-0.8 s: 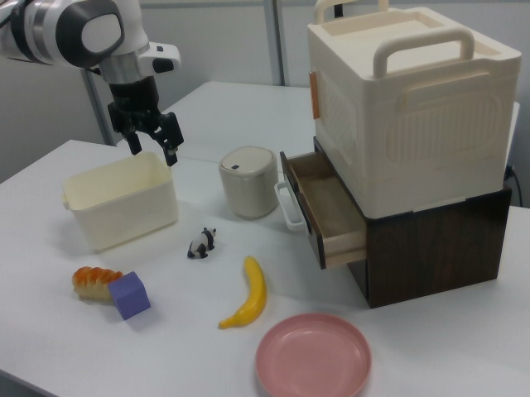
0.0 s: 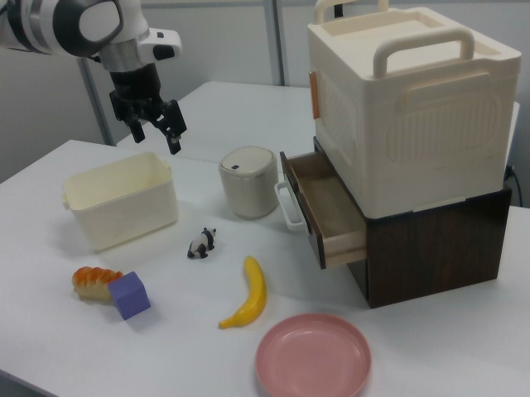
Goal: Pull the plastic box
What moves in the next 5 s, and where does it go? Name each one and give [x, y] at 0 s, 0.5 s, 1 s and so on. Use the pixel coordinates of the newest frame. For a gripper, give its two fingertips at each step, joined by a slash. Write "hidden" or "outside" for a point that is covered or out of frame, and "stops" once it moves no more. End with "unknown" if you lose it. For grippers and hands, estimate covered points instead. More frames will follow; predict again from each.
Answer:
gripper: [176, 152]/[143, 142] [177, 156]/[145, 147] [176, 156]/[144, 146] [165, 150]/[131, 143] [142, 155]/[104, 161] [142, 174]/[105, 186] [145, 186]/[109, 199] [148, 189]/[114, 204] [145, 188]/[111, 203] [140, 185]/[106, 201] [141, 191]/[108, 208]

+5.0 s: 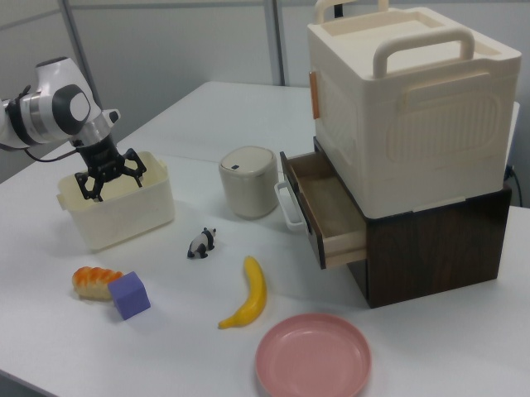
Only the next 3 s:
cream plastic box: [118, 200] [121, 207] [124, 214] [130, 221] stops
gripper: [141, 191]/[108, 208] [143, 196]/[110, 213] [151, 212]/[116, 230] [157, 209]/[121, 228] [158, 179]/[120, 183] [153, 166]/[120, 158] [155, 169]/[122, 160]

